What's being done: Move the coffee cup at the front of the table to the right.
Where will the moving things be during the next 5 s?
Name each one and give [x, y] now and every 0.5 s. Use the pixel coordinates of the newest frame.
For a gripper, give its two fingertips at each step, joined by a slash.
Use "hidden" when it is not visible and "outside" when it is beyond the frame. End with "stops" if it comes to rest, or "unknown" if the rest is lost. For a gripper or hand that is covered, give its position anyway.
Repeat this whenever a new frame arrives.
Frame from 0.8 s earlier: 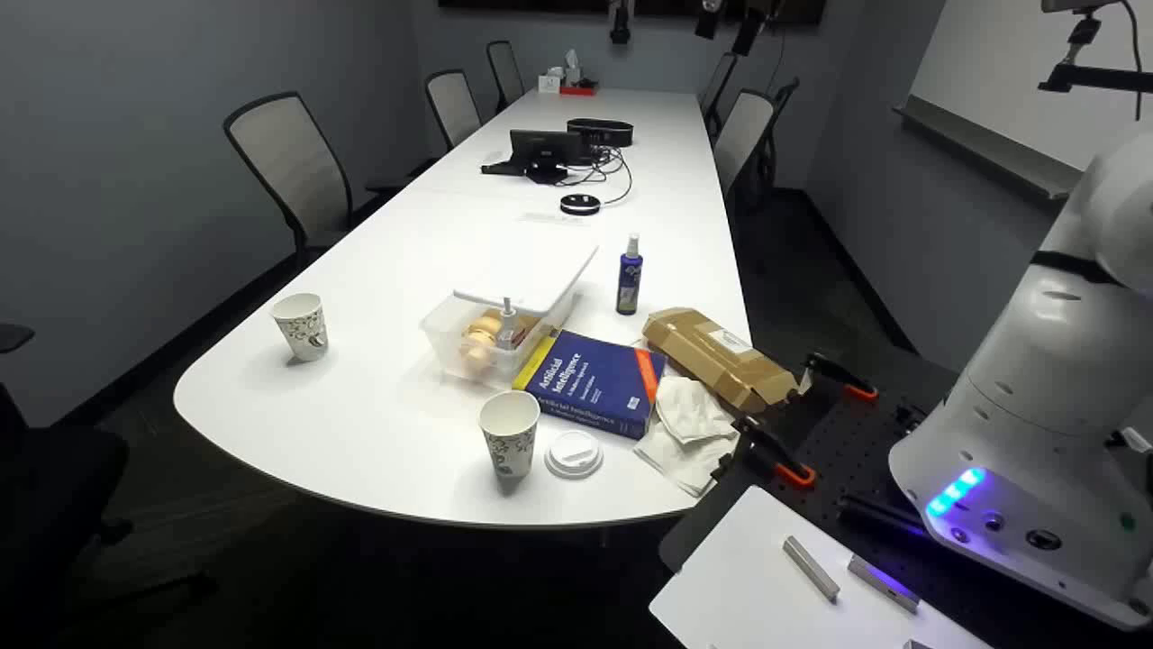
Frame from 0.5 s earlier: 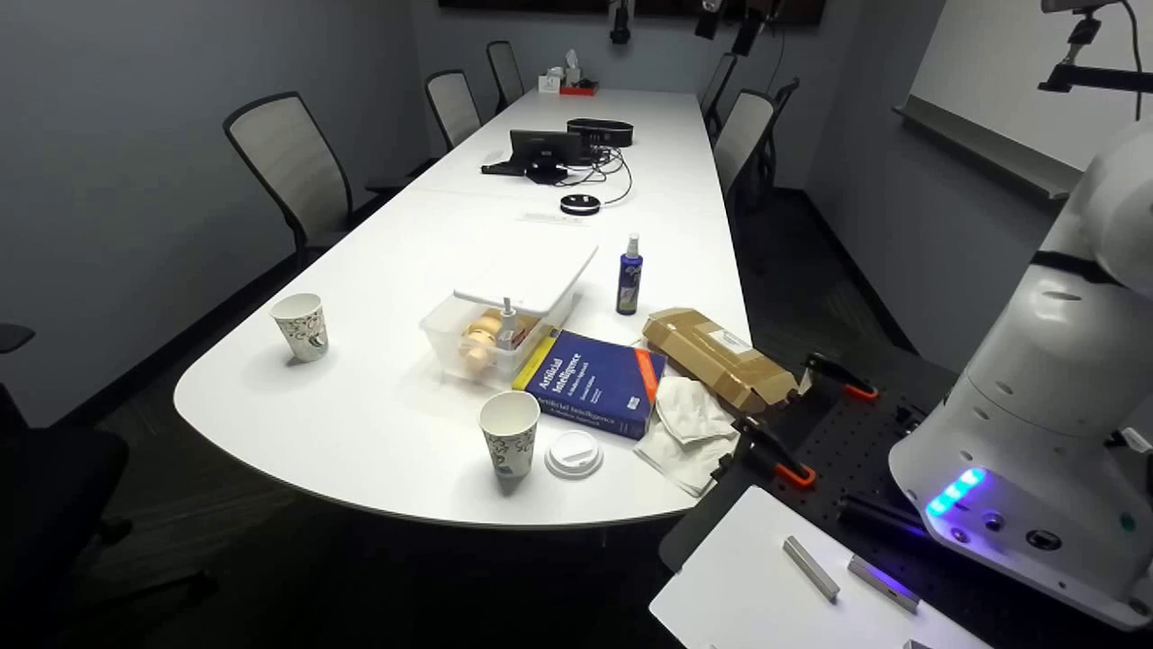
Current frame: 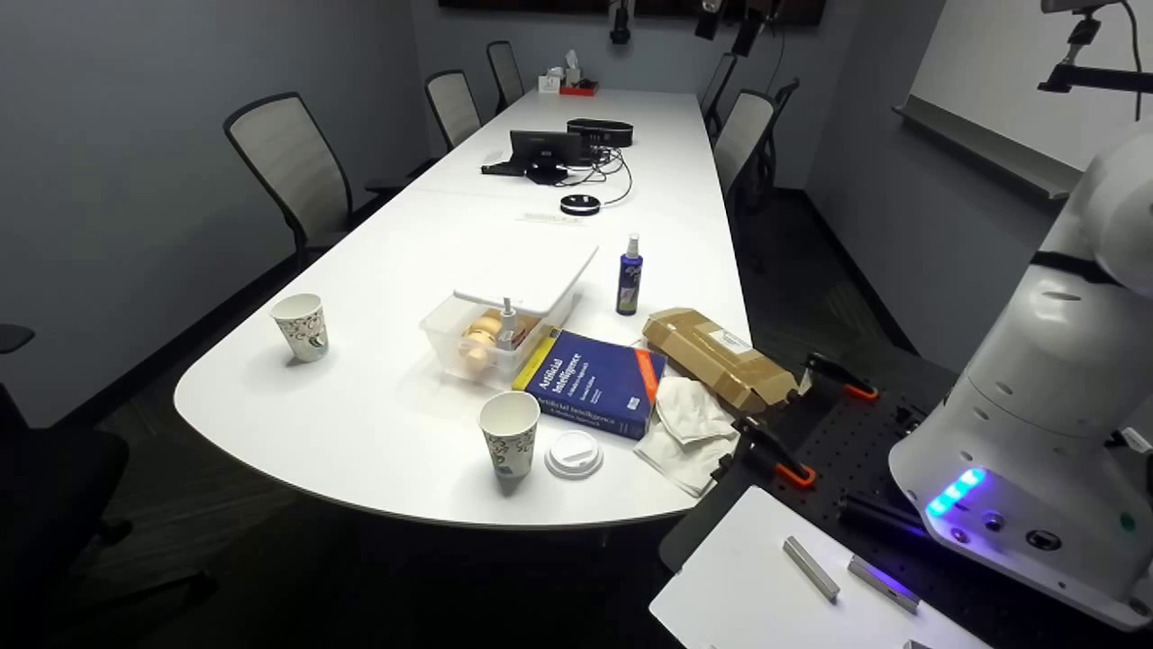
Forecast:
patterned paper coffee cup: [510, 434] [510, 434] [510, 434] [510, 434] [510, 434] [510, 434] [509, 432] [506, 411] [529, 336] [560, 268] [621, 231]
gripper: [735, 53]/[702, 38] [685, 113]/[648, 108] [627, 226]/[584, 238] [590, 310]/[547, 329] [563, 371]/[523, 394] [551, 401]/[514, 425] [533, 412]/[518, 423] [520, 403]/[520, 403] [515, 346]/[515, 346] [581, 261]/[581, 261] [645, 220]/[644, 220]

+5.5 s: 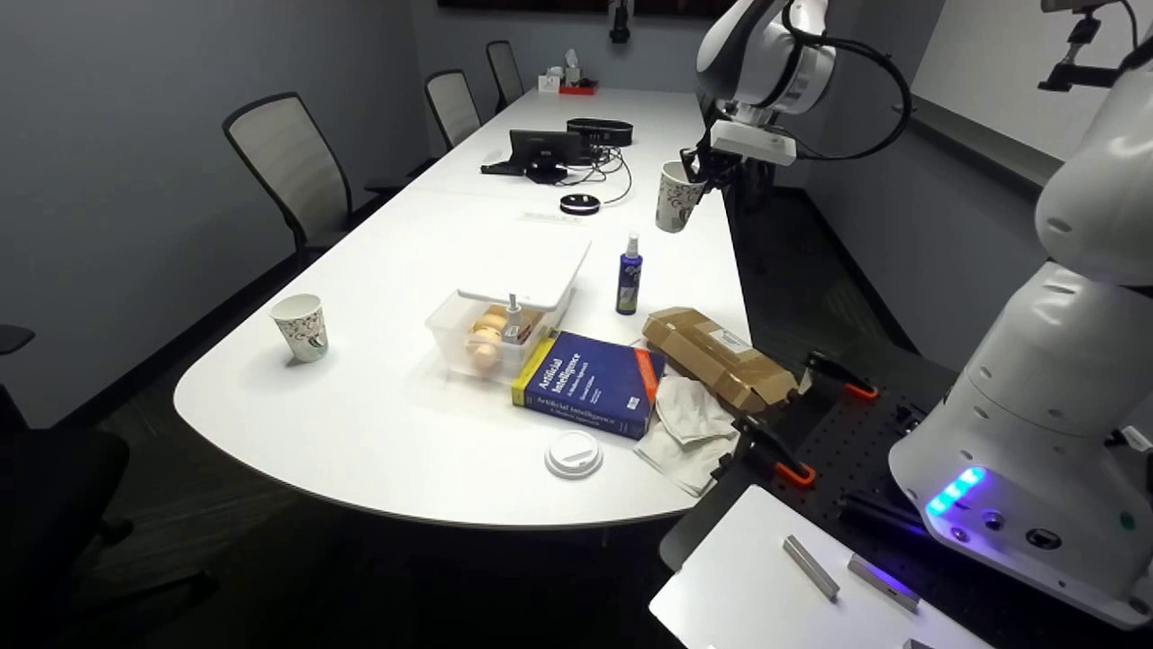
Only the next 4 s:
patterned paper coffee cup: [677, 197] [709, 195] [722, 231] [727, 259] [731, 284] [728, 292] stops
gripper: [696, 201]/[695, 201] [727, 200]/[726, 200] [738, 237]/[738, 237] [748, 272]/[748, 272] [749, 290]/[748, 290] [744, 299]/[743, 299] [755, 296]/[734, 293] [755, 258]/[718, 250] [743, 216]/[703, 210]

